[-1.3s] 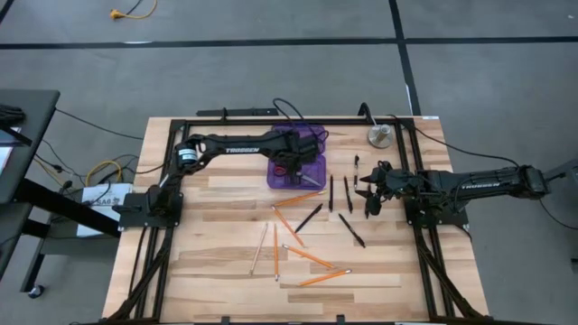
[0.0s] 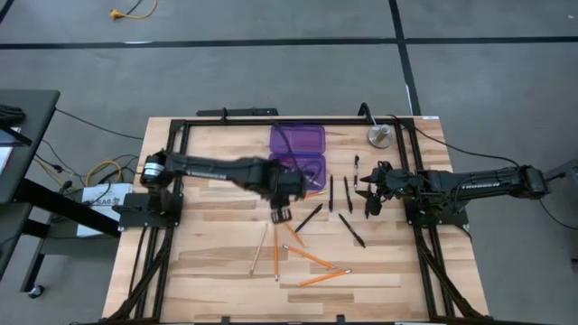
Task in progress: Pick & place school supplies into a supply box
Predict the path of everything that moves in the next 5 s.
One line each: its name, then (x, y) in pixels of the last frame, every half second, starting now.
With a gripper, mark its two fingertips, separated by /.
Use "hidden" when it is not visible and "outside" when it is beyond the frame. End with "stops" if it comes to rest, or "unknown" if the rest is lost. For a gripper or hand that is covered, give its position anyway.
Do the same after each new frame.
beige pencil: (259, 248) (259, 248) (259, 248) (259, 248) (259, 248) (258, 248) (257, 248) hidden (266, 223) stops
robot's left gripper: (281, 192)/(283, 200) (261, 234)/(265, 241) (250, 245)/(257, 249) (254, 245)/(260, 248) (253, 250)/(259, 253) (251, 246)/(252, 247) (252, 236)/(252, 236) (242, 214)/(242, 214) (248, 190)/(248, 190) (266, 191)/(268, 192) (265, 206)/(270, 210)

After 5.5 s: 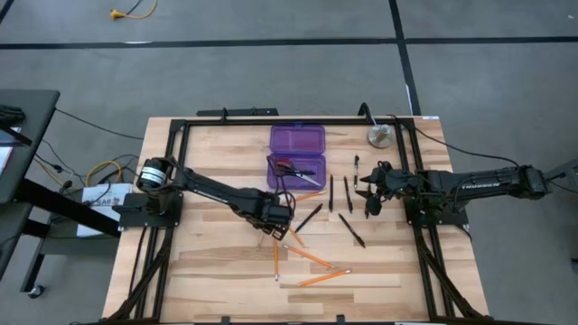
beige pencil: (266, 223) (266, 224) (269, 224) hidden hidden hidden hidden hidden (296, 164) stops
robot's left gripper: (263, 221)/(268, 225) (261, 225)/(266, 229) (261, 222)/(264, 224) (250, 207)/(250, 207) (260, 167)/(260, 167) (287, 153)/(287, 153) (291, 166)/(291, 166) (290, 162)/(289, 167) (298, 161)/(299, 167) (282, 181)/(282, 187) (265, 185)/(266, 191)

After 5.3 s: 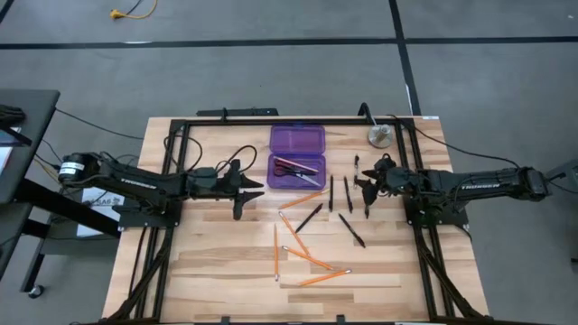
black and clear pen: (356, 172) (356, 172) (356, 172) (356, 172) (355, 172) (355, 172) (353, 165) (324, 164) (303, 173) (300, 180) (301, 184)
robot's left gripper: (264, 186)/(265, 192) (263, 187)/(263, 194) (254, 185)/(253, 192) stops
robot's right gripper: (355, 180)/(362, 173) (355, 171)/(365, 166) (348, 173)/(358, 168) (352, 174)/(363, 170) (352, 174)/(362, 170) (355, 171)/(357, 170) (354, 166)/(354, 166) (320, 158)/(321, 158) (301, 170)/(301, 169) (300, 171)/(302, 166) (327, 159)/(332, 154)

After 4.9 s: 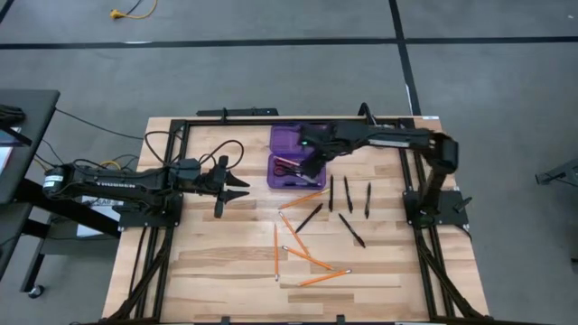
black pen: (368, 200) (368, 200) (368, 200) (368, 200) (367, 200) (367, 195) (366, 186) (331, 164) (307, 163) stops
robot's right gripper: (317, 159)/(322, 154) (360, 175)/(367, 172) (364, 195)/(371, 193) (364, 200)/(374, 198) (365, 201)/(373, 199) (366, 198)/(369, 198) (365, 186)/(365, 186) (328, 158)/(328, 158) (303, 163)/(304, 162) (304, 168)/(307, 161) (325, 161)/(331, 154)

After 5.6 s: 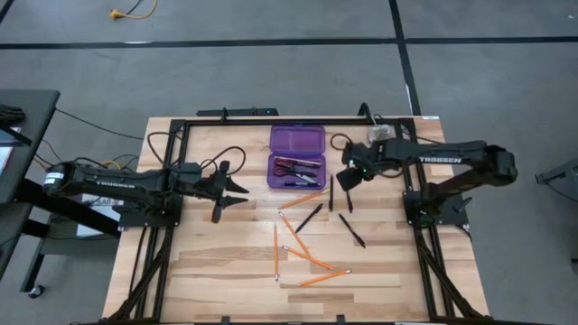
black pen: (348, 194) (348, 194) (348, 194) (349, 194) (347, 184) (332, 174) (313, 169) (301, 167) stops
robot's right gripper: (350, 179)/(357, 175) (345, 187)/(353, 184) (345, 198)/(353, 193) (348, 192)/(348, 192) (346, 182)/(346, 182) (325, 157)/(325, 157) (296, 158)/(296, 158) (296, 168)/(297, 166) (303, 166)/(308, 159) (326, 175)/(332, 167) (342, 211)/(347, 205)

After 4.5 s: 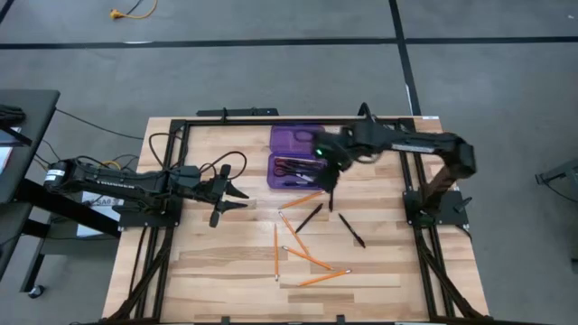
black pen: (352, 230) (352, 230) (352, 230) (352, 230) (352, 230) (352, 231) (347, 219) (338, 200) (329, 181) (307, 175) (302, 176)
robot's right gripper: (326, 175)/(332, 167) (342, 211)/(347, 205) (348, 221)/(355, 213) (345, 226)/(353, 218) (346, 229)/(354, 220) (348, 229)/(355, 221) (350, 225)/(354, 221) (352, 216)/(352, 216) (329, 180)/(329, 180) (295, 169)/(295, 169) (294, 173)/(295, 168)

